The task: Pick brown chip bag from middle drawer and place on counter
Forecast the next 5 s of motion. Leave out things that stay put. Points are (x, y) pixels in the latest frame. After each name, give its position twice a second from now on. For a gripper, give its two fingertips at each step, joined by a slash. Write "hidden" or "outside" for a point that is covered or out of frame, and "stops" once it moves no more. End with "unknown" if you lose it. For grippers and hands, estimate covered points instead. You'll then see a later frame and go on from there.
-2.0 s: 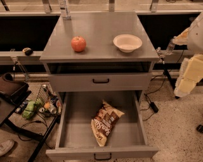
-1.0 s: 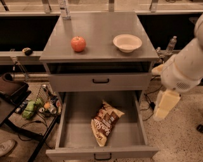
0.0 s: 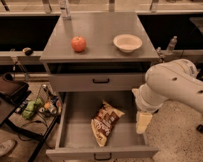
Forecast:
brown chip bag: (105, 122) (105, 122) (105, 122) (105, 122) (105, 122) (105, 123) (105, 123) (105, 124) (104, 124) (105, 126) (113, 122)
robot gripper: (140, 133)/(132, 90) (130, 135)/(121, 98) (120, 136)/(110, 105) (113, 134)/(101, 108) (107, 134)/(96, 112) (104, 133)/(96, 117) (103, 133)/(99, 123) (103, 132)/(100, 126) (102, 131)/(100, 126) (102, 131)/(100, 125) (109, 126)/(107, 120)

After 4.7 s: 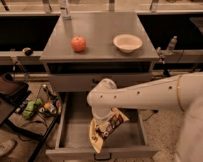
brown chip bag: (106, 127) (117, 120) (123, 106) (128, 90) (129, 66) (127, 39) (126, 13) (110, 2) (106, 1) (106, 1) (108, 1)
robot gripper: (103, 131)/(101, 126) (112, 124)/(110, 118) (119, 110)/(117, 104) (125, 94)/(122, 87) (127, 70)/(124, 63) (127, 42)/(124, 36) (127, 15)/(124, 9) outside outside outside outside

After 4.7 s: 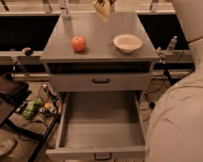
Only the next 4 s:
brown chip bag: (106, 1) (109, 1) (112, 1) (113, 3) (111, 9) (109, 13) (110, 13) (106, 26) (105, 30)
robot gripper: outside outside outside outside (115, 8)/(113, 5) (112, 13)/(111, 9) (113, 13)/(111, 9) (116, 22)/(110, 10) (117, 25)/(110, 10)

